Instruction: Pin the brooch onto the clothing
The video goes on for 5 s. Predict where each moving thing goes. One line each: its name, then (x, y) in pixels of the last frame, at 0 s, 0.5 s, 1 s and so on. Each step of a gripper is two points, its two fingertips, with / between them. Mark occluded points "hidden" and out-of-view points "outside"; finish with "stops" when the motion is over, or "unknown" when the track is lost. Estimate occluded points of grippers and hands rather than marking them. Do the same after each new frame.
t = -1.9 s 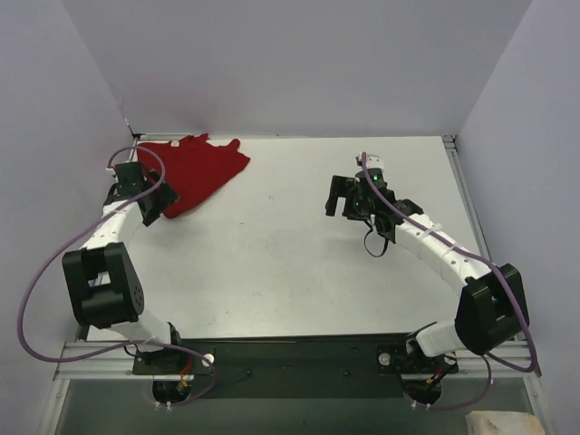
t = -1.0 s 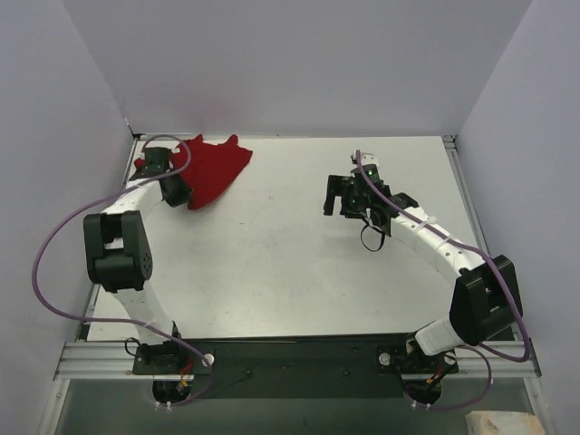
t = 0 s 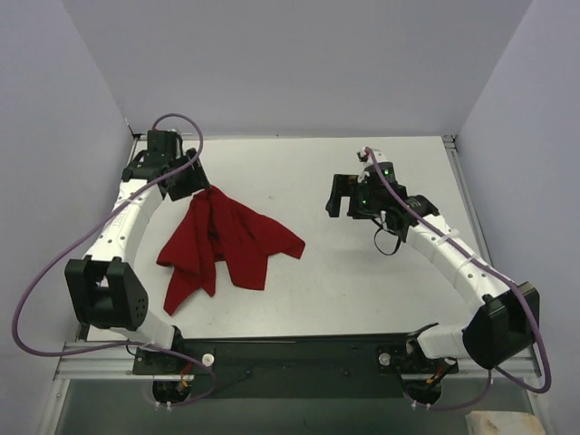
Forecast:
red T-shirt: (223, 244) (222, 244) (222, 244) (222, 244) (222, 244) (222, 244) (222, 244) (222, 243) (223, 241) (254, 243) (261, 245)
left gripper: (201, 190)/(208, 186) (198, 242)/(223, 227) (247, 268)/(251, 233) (273, 281)/(285, 252) (262, 271)/(279, 245) (253, 243)/(271, 223) (267, 272)/(278, 247) (265, 281)/(271, 274) (262, 227)/(268, 225) (248, 169)/(253, 166) (218, 173)/(222, 170)
right gripper: (331, 216)/(353, 217) (282, 259)/(303, 251) (275, 257)/(294, 251) (311, 235)/(330, 236) (315, 232)/(336, 235) (314, 231)/(337, 234) (314, 231)/(337, 234) (314, 233)/(336, 235) (315, 234)/(338, 236) (327, 219)/(353, 223) (303, 248)/(327, 244)

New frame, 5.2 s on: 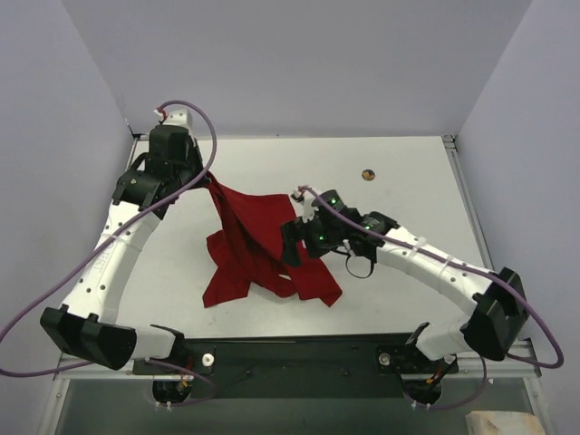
red T-shirt: (260, 246) (256, 246) (252, 237) (249, 228) (285, 193) (262, 212) (254, 216) (257, 147) (264, 154) (263, 206) (268, 168)
left gripper: (206, 182)/(209, 179) (191, 180)/(194, 176) (188, 168)/(191, 164) (184, 155)/(187, 151) (119, 115)/(118, 109) (102, 109)/(100, 103) (143, 99)/(143, 92) (124, 79)/(125, 73) (105, 89)/(104, 83) (125, 97)/(126, 92) (122, 87)/(123, 82)
right gripper: (289, 265)/(312, 256) (280, 302)/(296, 287) (281, 277)/(292, 270) (282, 248)/(288, 249) (386, 176)/(388, 181) (390, 180)/(392, 184) (358, 125)/(359, 131) (369, 95)/(370, 101) (391, 114)/(393, 119) (373, 112)/(375, 117) (386, 102)/(388, 108)

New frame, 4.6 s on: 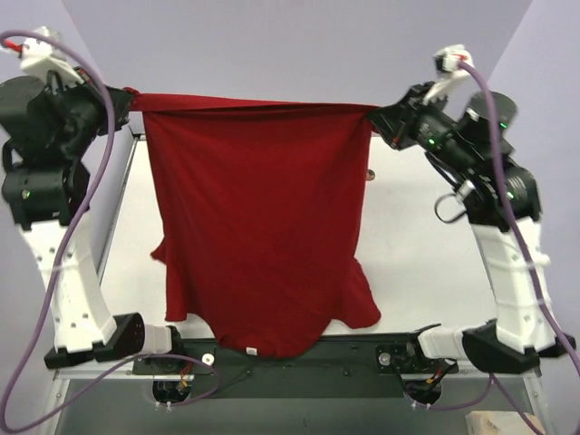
red T-shirt: (263, 221) (270, 145) (271, 157) (267, 214) (263, 252) (264, 236) (263, 233) stops
left gripper: (131, 100)/(132, 94) (119, 82)/(120, 77) (104, 101)/(104, 95) (119, 121)/(119, 115) (155, 134)/(157, 128) (183, 160)/(186, 155) (186, 160)/(196, 147) (184, 167)/(206, 146) (195, 200)/(222, 182) (208, 239)/(240, 228) (213, 264)/(248, 255)
right gripper: (368, 111)/(370, 117) (394, 99)/(396, 104) (416, 123)/(418, 128) (396, 142)/(398, 147) (353, 143)/(356, 148) (335, 149)/(339, 152) (330, 145)/(342, 151) (331, 143)/(353, 152) (343, 189)/(365, 197) (352, 247)/(373, 253) (353, 272)/(372, 276)

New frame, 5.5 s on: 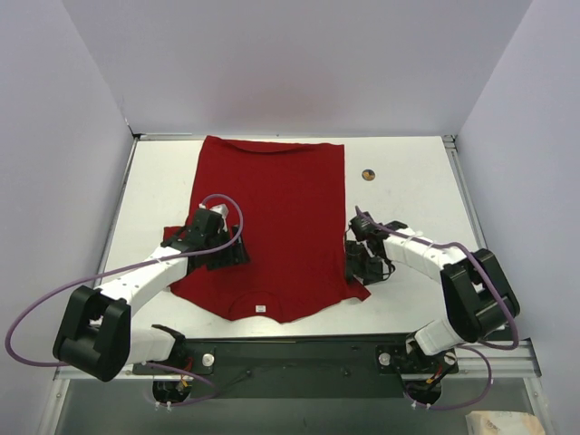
left gripper: (214, 267)/(248, 261) (213, 268)/(247, 261) (212, 270)/(246, 262) (212, 267)/(245, 259) (212, 265)/(230, 261) (211, 279)/(228, 276) (213, 272)/(233, 265) (216, 264)/(238, 255) (227, 241)/(253, 230) (242, 212)/(270, 203) (254, 192)/(283, 183)
right gripper: (349, 281)/(367, 284) (356, 279)/(362, 280) (379, 254)/(386, 257) (350, 243)/(372, 245) (328, 257)/(345, 258) (329, 265)/(345, 265) (334, 255)/(353, 256) (339, 245)/(361, 247) (347, 227)/(371, 233) (353, 212)/(378, 220) (357, 202)/(379, 209)

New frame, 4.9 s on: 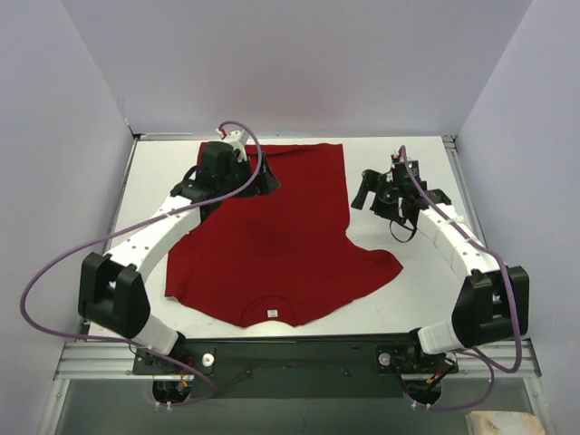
small round brooch: (368, 175) (368, 175) (368, 175) (367, 176) (366, 177) (361, 182) (353, 188) (353, 188) stops
left gripper: (251, 195)/(279, 186) (272, 175)/(304, 169) (284, 172)/(316, 168) (287, 179)/(320, 175) (291, 186)/(324, 183) (290, 188)/(323, 184) (292, 188)/(326, 184) (307, 189)/(339, 185) (320, 188)/(348, 181) (324, 196)/(349, 189) (326, 198)/(350, 192)
right gripper: (354, 208)/(377, 215) (369, 172)/(389, 180) (366, 165)/(382, 174) (365, 165)/(378, 173) (364, 166)/(375, 173) (362, 173)/(370, 180) (356, 185)/(364, 190) (351, 182)/(362, 191) (352, 179)/(361, 188) (351, 181)/(360, 189) (350, 187)/(358, 194)

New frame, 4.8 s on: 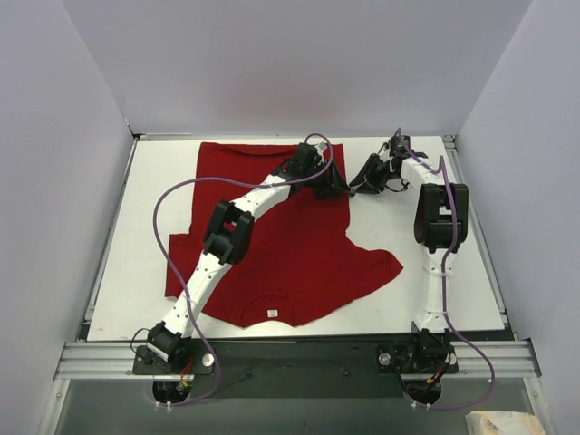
small round brooch: (351, 191) (351, 193) (351, 193) (350, 192) (349, 190) (352, 190) (359, 189) (329, 215) (302, 233) hidden hidden
left gripper: (325, 198)/(350, 191) (327, 198)/(350, 192) (327, 198)/(349, 192) (327, 197)/(348, 192) (326, 197)/(347, 192) (327, 196)/(349, 190) (322, 193)/(350, 186) (283, 211)/(306, 201) (272, 256)/(287, 230) (293, 263)/(271, 231) (306, 257)/(272, 225)
right gripper: (350, 185)/(358, 192) (351, 189)/(359, 197) (352, 189)/(359, 197) (350, 188)/(355, 193) (348, 187)/(352, 190) (351, 187)/(354, 189) (361, 185)/(364, 187) (331, 209)/(335, 212) (304, 227)/(308, 230) (296, 232)/(300, 235) (296, 233)/(299, 236)

